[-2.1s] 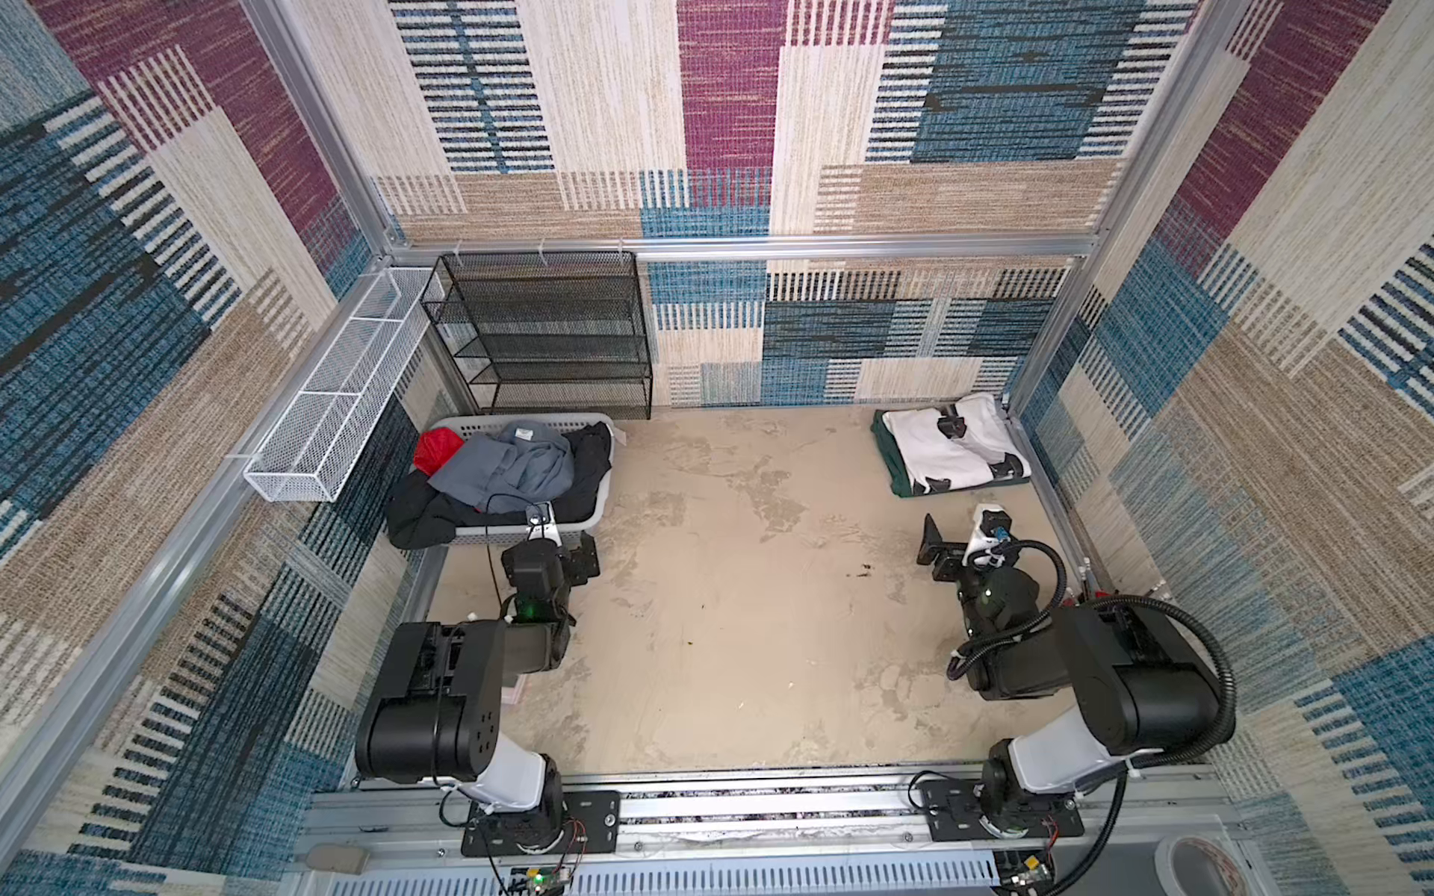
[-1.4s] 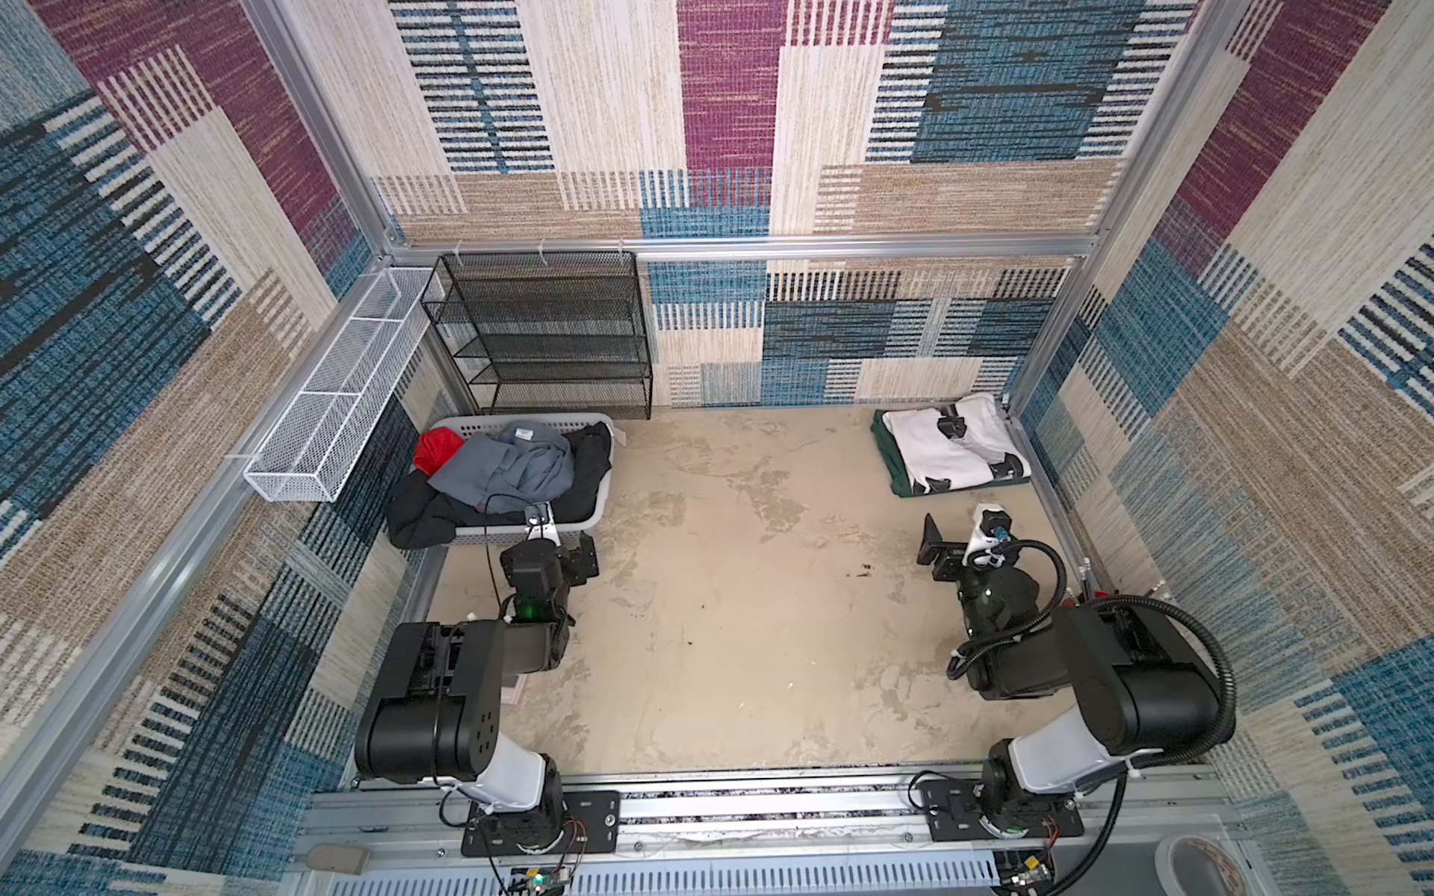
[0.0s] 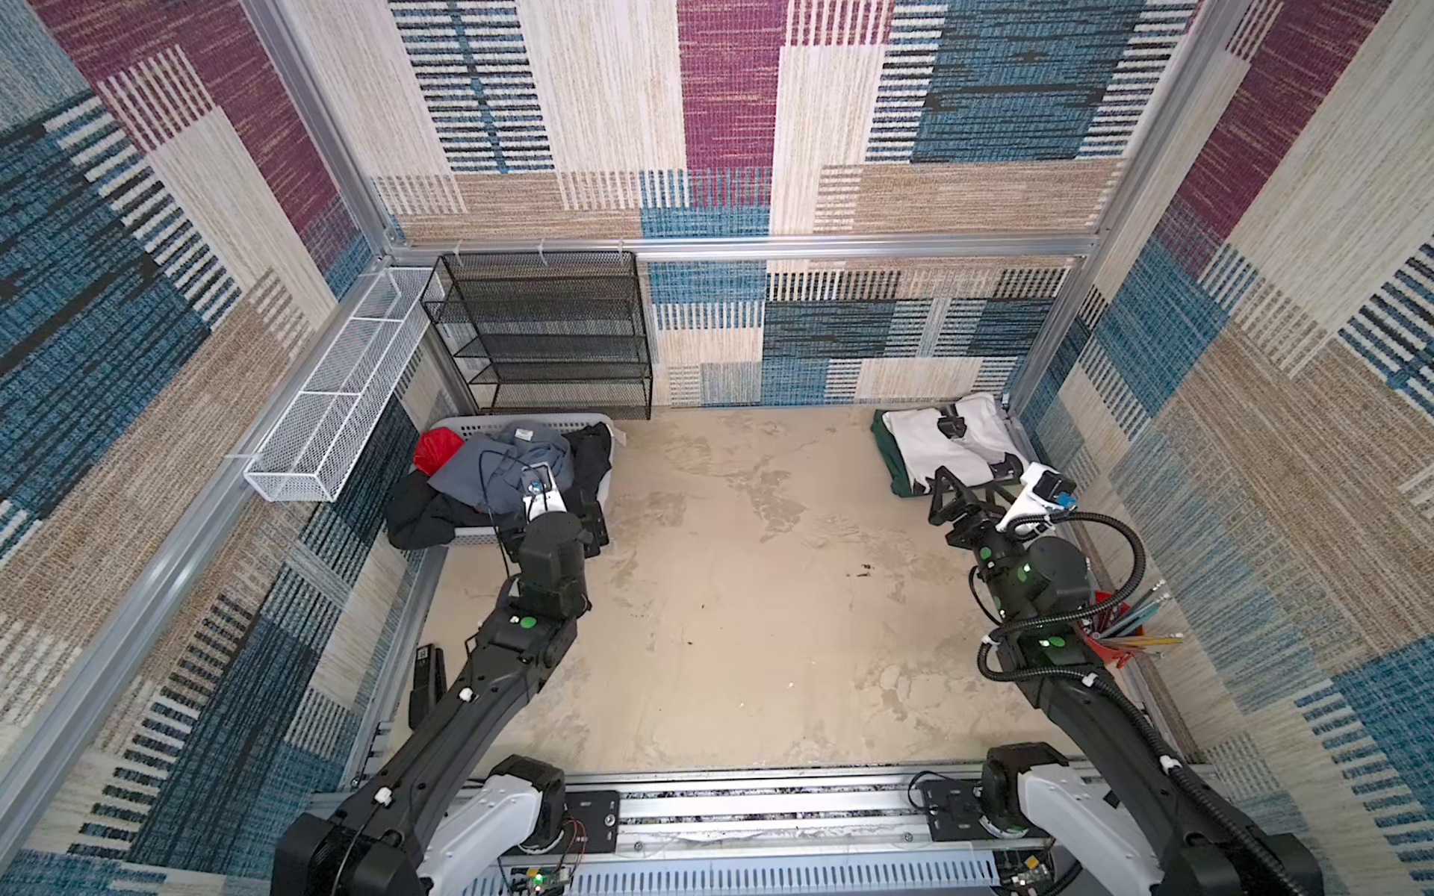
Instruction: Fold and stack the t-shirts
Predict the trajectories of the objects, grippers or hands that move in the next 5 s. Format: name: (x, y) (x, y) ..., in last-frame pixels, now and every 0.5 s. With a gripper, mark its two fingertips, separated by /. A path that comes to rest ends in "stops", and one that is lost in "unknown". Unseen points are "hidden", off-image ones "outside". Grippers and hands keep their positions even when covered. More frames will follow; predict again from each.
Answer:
grey-blue t-shirt: (504, 468) (504, 468) (509, 468) (535, 457) (599, 453) (776, 482) (786, 511) (769, 517) (757, 500) (757, 493) (851, 492)
white laundry basket: (518, 477) (518, 477) (518, 477) (526, 488) (537, 502) (554, 522) stops
red t-shirt: (444, 452) (444, 452) (444, 452) (491, 485) (531, 511) (541, 513) (553, 515) (553, 515) (553, 515) (553, 515) (544, 508)
black garment: (493, 488) (493, 488) (493, 488) (500, 500) (510, 515) (523, 542) (520, 542) stops
left gripper: (511, 502)/(596, 497) (493, 448)/(551, 446) (506, 459)/(533, 459) (534, 422)/(551, 422) (599, 391)/(608, 392) (780, 395)/(796, 400) (799, 438)/(841, 443) (709, 500)/(741, 505) (662, 546)/(687, 552) (646, 572)/(671, 576) (633, 560)/(653, 563)
right gripper: (939, 468)/(1006, 459) (892, 533)/(912, 582) (885, 549)/(914, 600) (884, 558)/(912, 609) (882, 563)/(909, 614) (878, 559)/(905, 606) (852, 564)/(875, 603) (788, 532)/(794, 559) (786, 503)/(789, 512) (833, 466)/(835, 475) (907, 452)/(909, 461)

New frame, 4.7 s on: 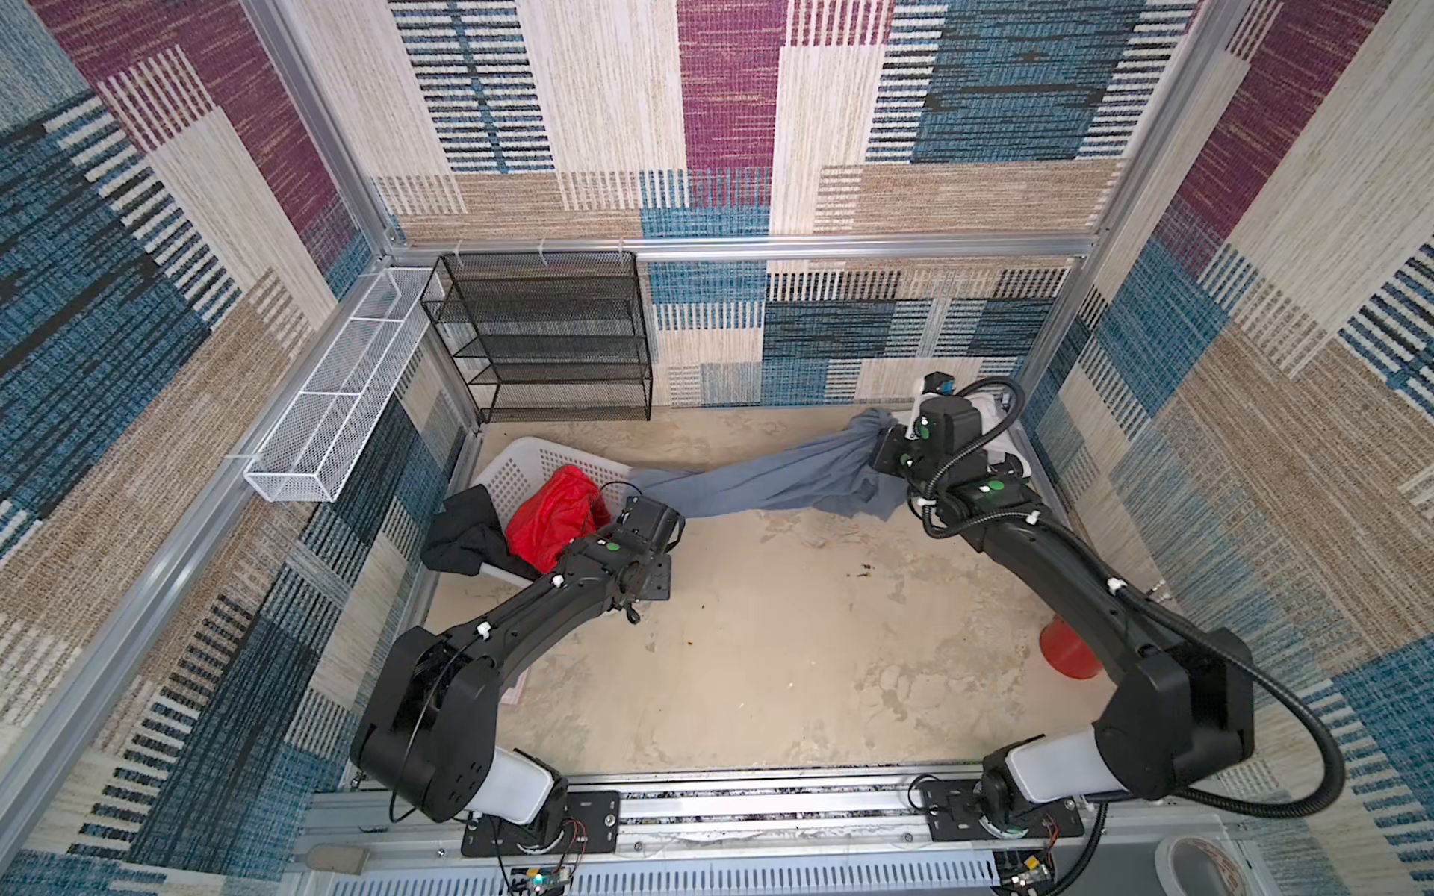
grey-blue t-shirt: (795, 477) (887, 502) (896, 524) (896, 531) (896, 522) (896, 533) (899, 543) (898, 544) (883, 561) (855, 565) (837, 545)
white laundry basket: (556, 522) (550, 510) (531, 491) stops
red t-shirt: (553, 515) (538, 503) (522, 495) (531, 479) stops
black garment: (520, 542) (506, 530) (506, 520) (515, 497) stops
left gripper: (639, 573)/(663, 578) (630, 550)/(646, 553) (639, 497)/(650, 500) (636, 486)/(650, 488) (693, 501)/(721, 509) (793, 513)/(813, 526) (832, 521)/(841, 534) (836, 527)/(841, 536) (767, 526)/(773, 531) (719, 524)/(726, 530) (714, 521)/(723, 534)
right gripper: (881, 446)/(883, 455) (925, 456)/(927, 465) (914, 497)/(914, 511) (912, 513)/(914, 531) (914, 490)/(914, 508) (930, 513)/(930, 533) (931, 542)/(931, 559) (939, 544)/(939, 558) (949, 546)/(949, 558) (916, 530)/(916, 541) (890, 520)/(888, 536)

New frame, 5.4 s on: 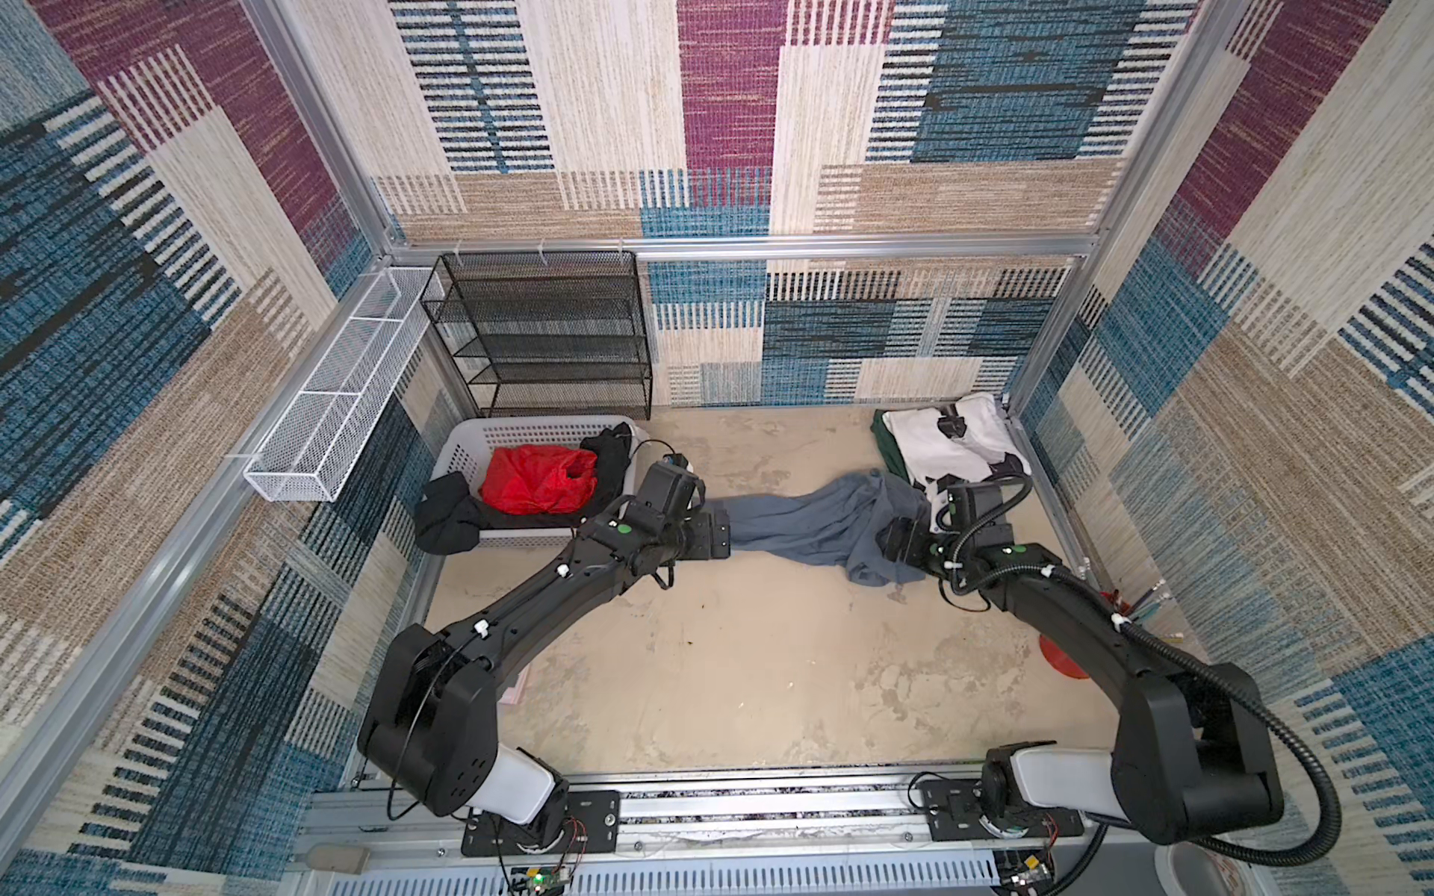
grey-blue t-shirt: (829, 524) (820, 522) (818, 522) (829, 520) (869, 533) stops
left gripper: (713, 517)/(726, 538) (717, 544)/(735, 564) (720, 547)/(738, 564) (721, 547)/(742, 564) (746, 551)/(764, 571) (745, 542)/(758, 562) (744, 534)/(757, 552) (742, 530)/(753, 544) (740, 525)/(749, 537) (733, 517)/(741, 526) (726, 508)/(733, 515)
right gripper: (887, 526)/(883, 549) (854, 560)/(845, 582) (871, 539)/(872, 552) (881, 493)/(883, 502) (890, 477)/(892, 486) (902, 488)/(904, 497) (901, 493)/(904, 502) stops

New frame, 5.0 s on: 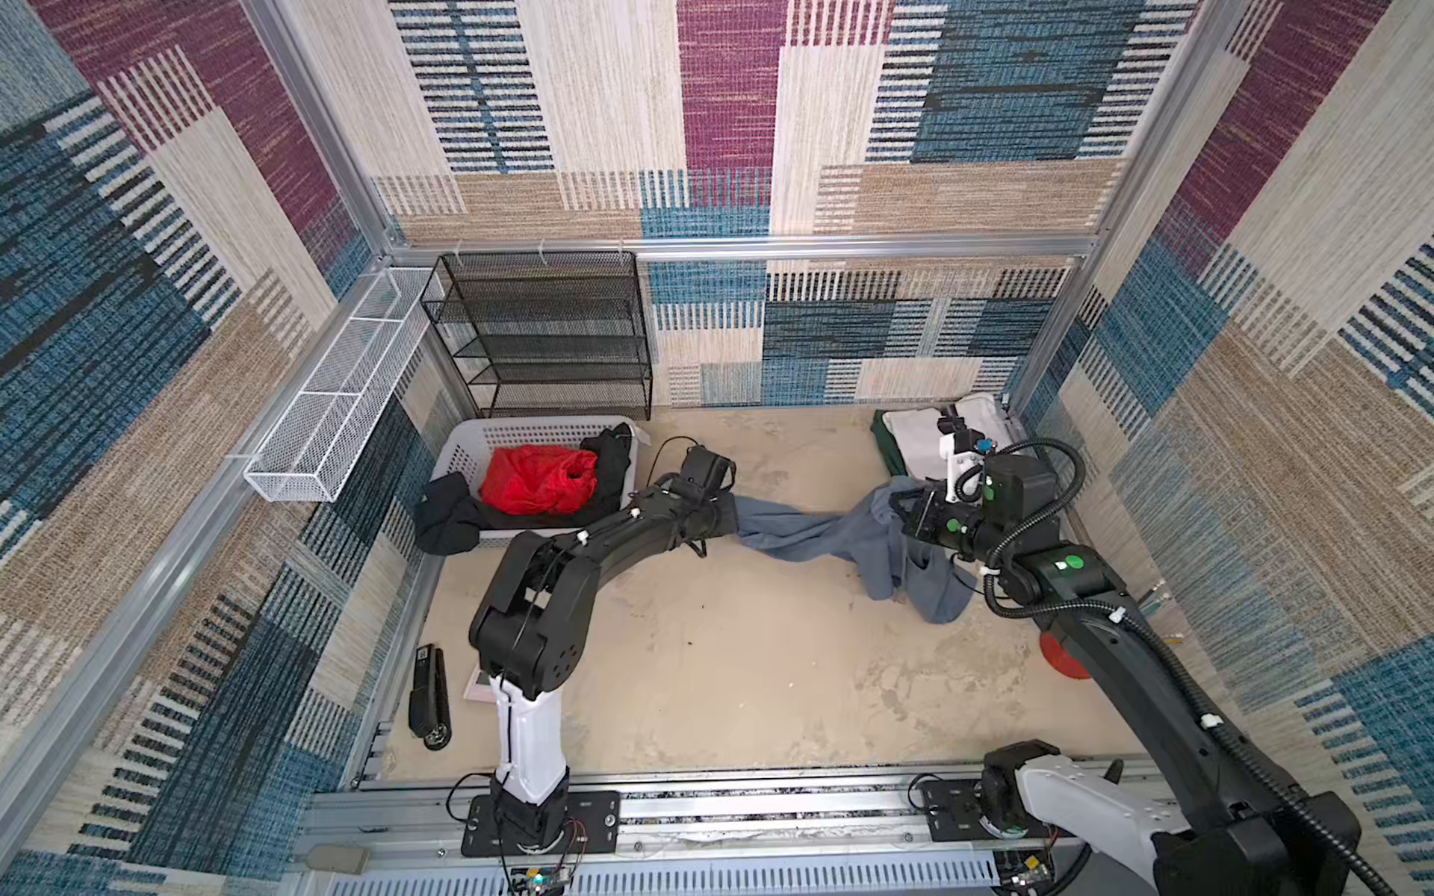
grey-blue t-shirt: (865, 540) (837, 551) (824, 552) stops
left gripper: (726, 508)/(733, 515) (692, 521)/(698, 528) (680, 515)/(698, 520) (679, 491)/(713, 493) (676, 512)/(703, 526) (674, 517)/(700, 533) stops
right gripper: (901, 500)/(903, 508) (905, 512)/(907, 521) (892, 507)/(891, 521) (872, 491)/(867, 513) (892, 530)/(883, 555) (893, 543)/(885, 567) (892, 552)/(883, 574) (894, 540)/(885, 564) stops

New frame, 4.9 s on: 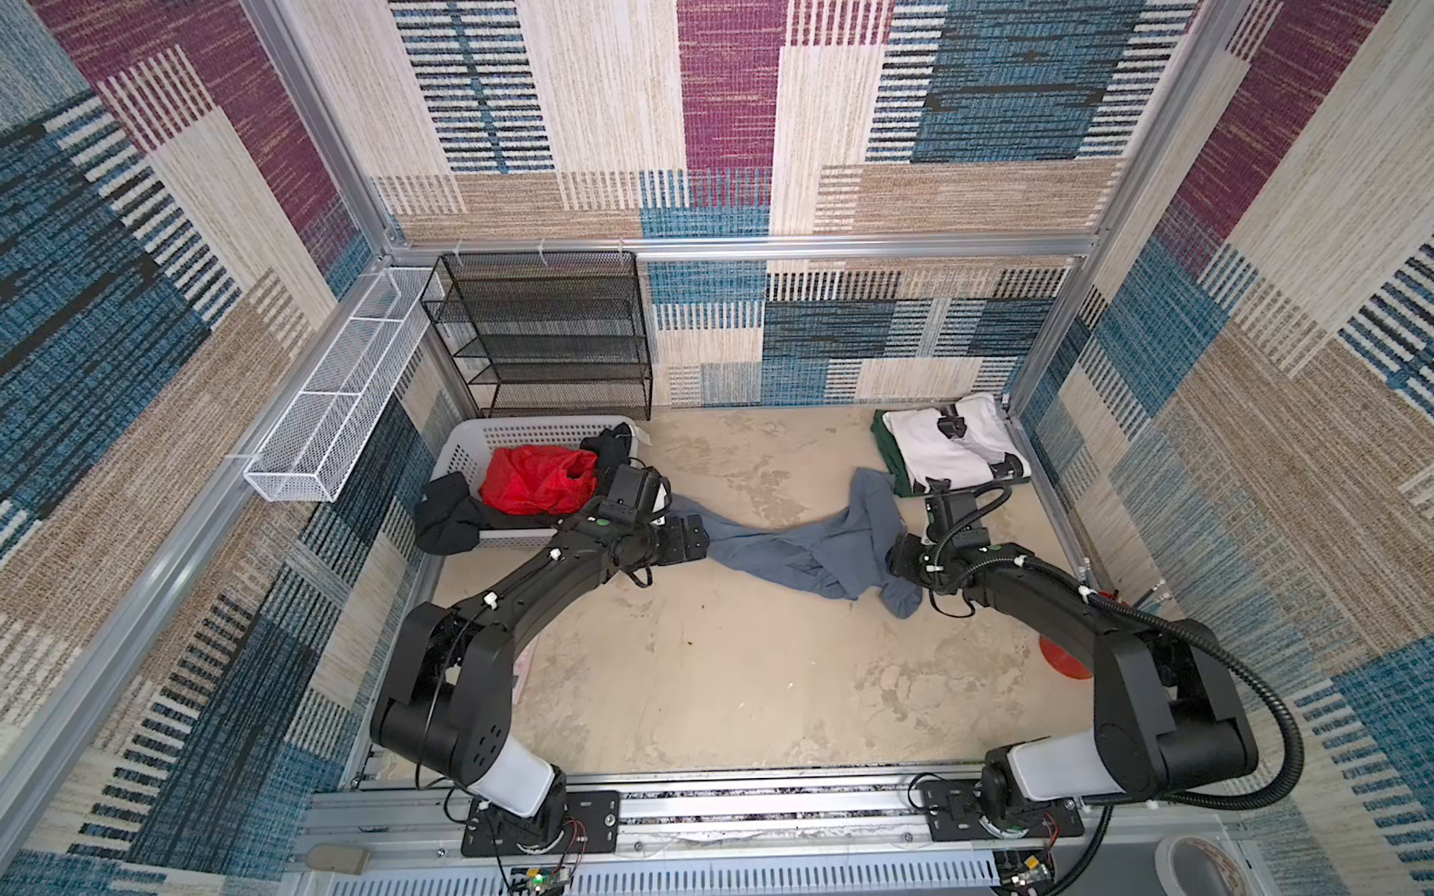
grey-blue t-shirt: (816, 547) (816, 547) (822, 544) (827, 543) (829, 544) (829, 544) (809, 531) (808, 523) stops
left gripper: (679, 522)/(706, 538) (679, 522)/(708, 538) (681, 519)/(709, 535) (685, 517)/(711, 533) (693, 518)/(713, 535) (695, 531)/(706, 544) (692, 477)/(699, 486) (683, 493)/(702, 509) (684, 500)/(704, 517) (688, 506)/(703, 521) (692, 497)/(700, 505)
right gripper: (896, 538)/(887, 562) (894, 544)/(887, 562) (894, 497)/(892, 510) (898, 465)/(899, 474) (912, 489)/(912, 500) (910, 493)/(910, 504) (901, 466)/(901, 475) (892, 423)/(892, 432) (889, 428)/(889, 437) (886, 428)/(886, 437) (884, 410)/(884, 419)

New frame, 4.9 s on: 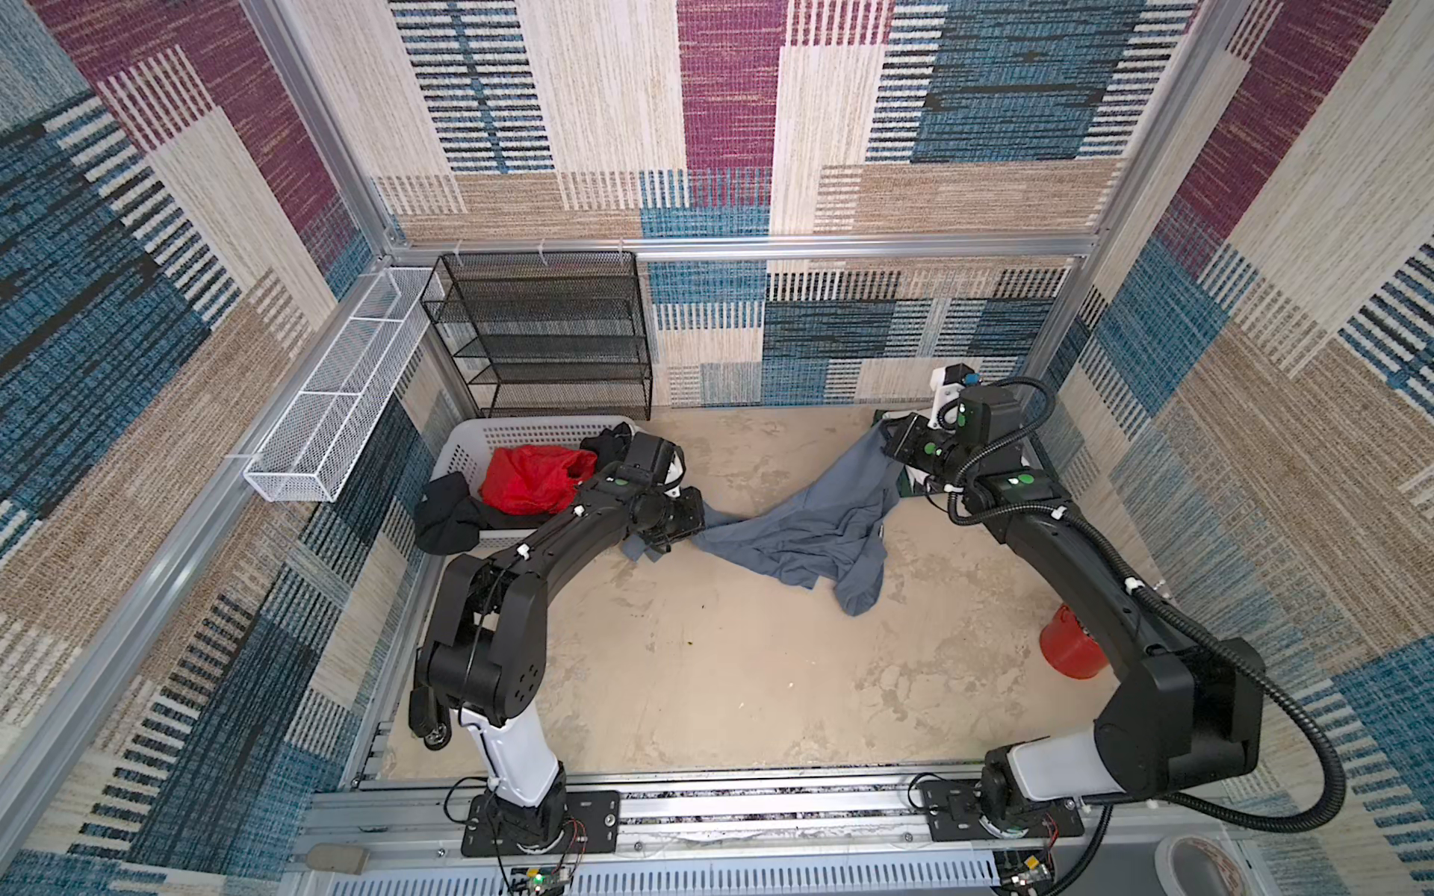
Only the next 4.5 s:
grey-blue t-shirt: (807, 524) (803, 473) (802, 475) (793, 511) (775, 497) stops
left gripper: (692, 511)/(701, 520) (689, 440)/(697, 448) (663, 475)/(670, 482) (674, 432)/(681, 439) (699, 385)/(708, 390) (683, 437)/(709, 443) (658, 496)/(686, 506) (641, 557)/(669, 571) (629, 575)/(652, 592) (623, 578)/(634, 589)
right gripper: (883, 428)/(883, 437) (888, 337)/(888, 346) (937, 352)/(939, 361) (975, 285)/(977, 294) (858, 331)/(863, 338) (878, 402)/(884, 416) (909, 479)/(904, 506) (905, 546)/(895, 575) (890, 556)/(879, 581) (899, 556)/(892, 573)

